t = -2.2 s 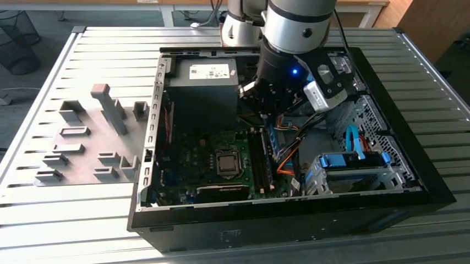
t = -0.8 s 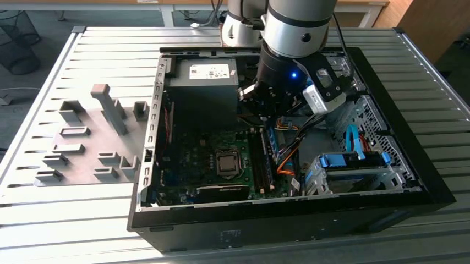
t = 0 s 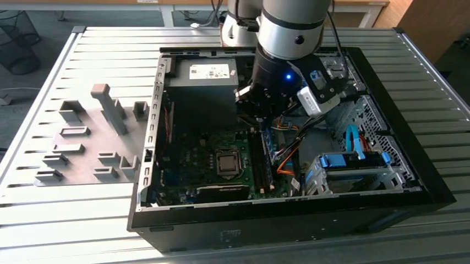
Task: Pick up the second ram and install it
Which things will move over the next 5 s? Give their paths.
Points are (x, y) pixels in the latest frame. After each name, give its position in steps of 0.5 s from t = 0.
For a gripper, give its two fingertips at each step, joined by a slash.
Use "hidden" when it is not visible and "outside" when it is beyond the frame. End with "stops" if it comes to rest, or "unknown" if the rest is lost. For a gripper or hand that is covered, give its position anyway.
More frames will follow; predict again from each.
RAM stick: (267, 141) (266, 143) (265, 145) (263, 148) (263, 148) (262, 149) (262, 150) (261, 151) (260, 153) stops
gripper: (264, 129)/(262, 130) (261, 132)/(259, 133) (260, 134)/(258, 134) (259, 137)/(258, 137) (259, 139)/(257, 139) (259, 139)/(257, 139) (259, 140)/(257, 140) (258, 143)/(256, 143) (257, 146)/(255, 146) stops

